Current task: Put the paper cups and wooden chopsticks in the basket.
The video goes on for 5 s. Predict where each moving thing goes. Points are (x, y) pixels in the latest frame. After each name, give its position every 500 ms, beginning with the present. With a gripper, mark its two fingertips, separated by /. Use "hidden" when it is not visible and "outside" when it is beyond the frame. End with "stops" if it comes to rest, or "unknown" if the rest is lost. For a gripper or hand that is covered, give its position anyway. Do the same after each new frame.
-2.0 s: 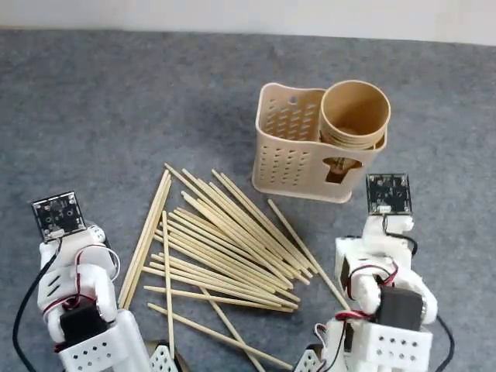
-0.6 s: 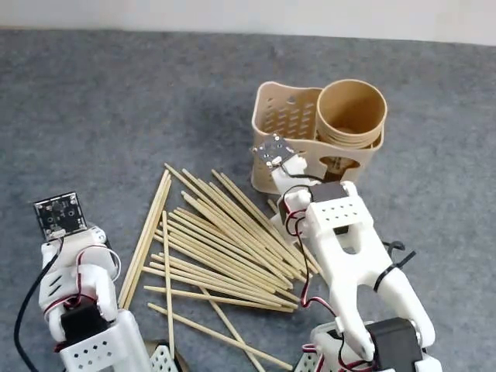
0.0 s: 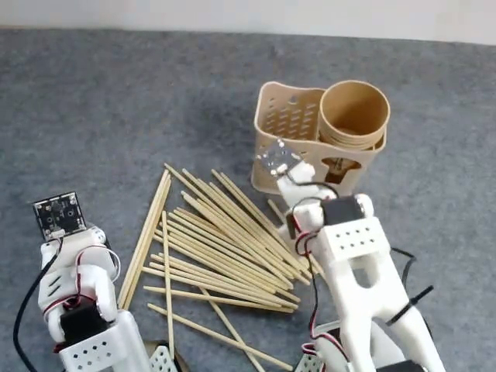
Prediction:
wooden chopstick: (309, 256) (309, 256) (306, 255) (296, 254) (289, 222) (280, 158) (295, 91) (309, 76) (290, 106) (277, 124) (277, 124)
wooden chopstick: (269, 223) (271, 222) (277, 218) (269, 217) (262, 167) (266, 96) (295, 44) (308, 44) (278, 86) (271, 130) (270, 129)
right gripper: (291, 248)/(312, 239) (293, 258)/(312, 249) (297, 252)/(307, 247) (287, 247)/(295, 243) (283, 222)/(291, 218) (273, 154)/(285, 153) (288, 78)/(302, 79) (306, 49)/(321, 50) (297, 68)/(314, 66) (294, 80)/(312, 75) (310, 91)/(329, 86)

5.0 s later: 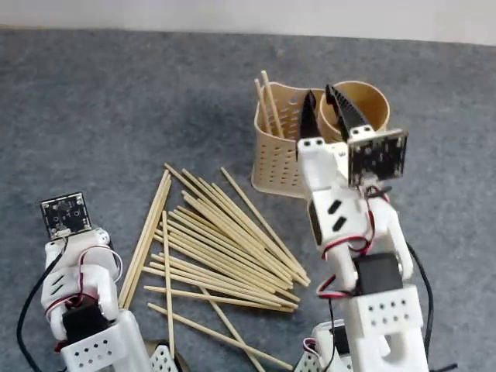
wooden chopstick: (270, 129) (276, 119) stops
wooden chopstick: (265, 225) (265, 225) (265, 225) (265, 225) (265, 225) (265, 225) (265, 225) (266, 225) (257, 220) (246, 214) (249, 183)
right gripper: (310, 91)/(329, 86) (263, 158)/(280, 150) (257, 190)/(274, 182) (255, 219)/(271, 211) (254, 236)/(270, 227) (253, 245)/(268, 236) (257, 240)/(271, 231) (261, 233)/(271, 225) (255, 228)/(264, 221) (248, 223)/(255, 218) (252, 194)/(258, 190)

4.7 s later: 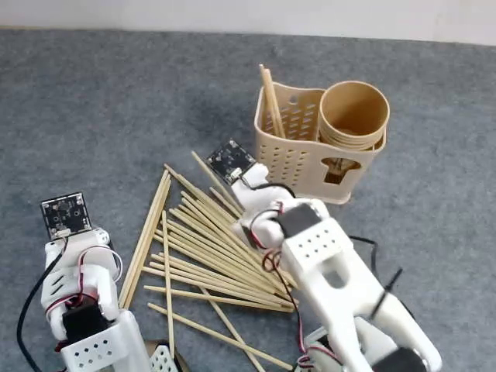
wooden chopstick: (241, 212) (254, 164) (267, 116) (278, 80) (278, 94) (278, 107) (278, 118) stops
right gripper: (245, 222)/(251, 217) (256, 175)/(263, 172) (267, 129)/(275, 127) (277, 92)/(286, 91) (284, 94)/(296, 91) (290, 95)/(305, 91) (291, 104)/(310, 99) (271, 149)/(290, 142) (252, 192)/(270, 183) (244, 222)/(259, 211) (244, 241)/(259, 231)

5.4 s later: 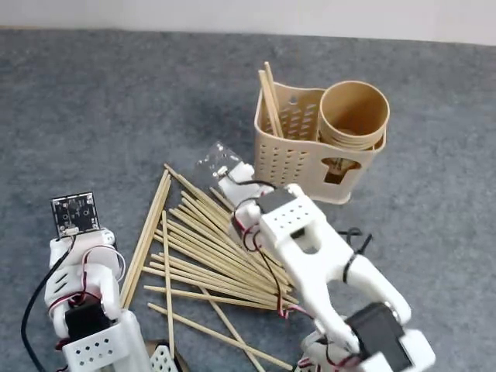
wooden chopstick: (261, 235) (261, 235) (262, 233) (264, 231) (266, 229) (273, 197) (281, 143) (290, 90) (316, 48) (303, 85) (282, 119)
right gripper: (246, 236)/(260, 226) (250, 232)/(262, 222) (252, 229)/(260, 222) (253, 225)/(260, 220) (254, 222)/(261, 217) (262, 190)/(269, 187) (273, 139)/(281, 137) (285, 87)/(294, 88) (311, 43)/(322, 43) (298, 76)/(308, 77) (295, 88)/(312, 84)

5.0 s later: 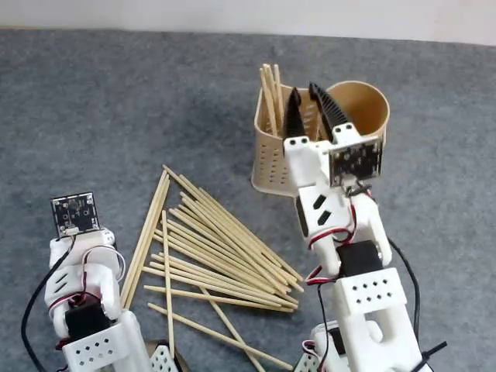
right gripper: (295, 88)/(312, 84) (274, 140)/(291, 134) (254, 196)/(270, 188) (246, 229)/(261, 220) (242, 238)/(256, 228) (240, 235)/(253, 226) (244, 233)/(256, 224) (244, 232)/(255, 224) (240, 233)/(248, 226) stops

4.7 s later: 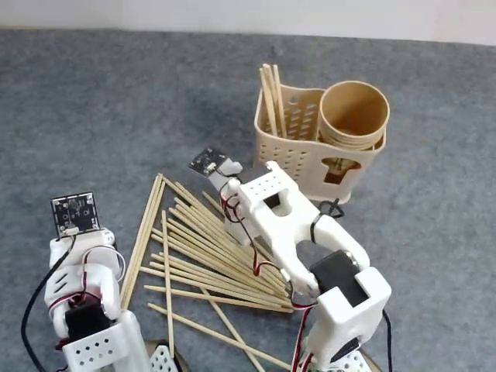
wooden chopstick: (251, 240) (254, 237) (257, 224) (267, 202) (267, 198) (267, 198) (267, 198) (267, 200) (267, 202) (270, 200) (274, 198)
wooden chopstick: (168, 284) (168, 284) (168, 284) (168, 284) (168, 284) (161, 283) (153, 281) (150, 246) (149, 178) (161, 95) (180, 51)
left gripper: (96, 251)/(102, 250) (96, 251)/(102, 250) (85, 242)/(92, 240) (98, 226)/(110, 226) (144, 239)/(163, 242) (149, 234)/(163, 237) (154, 230)/(163, 231) (154, 199)/(161, 200) (146, 137)/(154, 137) (149, 56)/(159, 54) (164, 14)/(177, 12)
right gripper: (240, 233)/(246, 229) (245, 231)/(250, 226) (253, 224)/(259, 219) (262, 202)/(272, 198) (262, 198)/(272, 195) (262, 198)/(272, 195) (262, 198)/(272, 195) (262, 200)/(272, 196) (261, 201)/(271, 197) (265, 198)/(274, 195) (269, 195)/(278, 191)

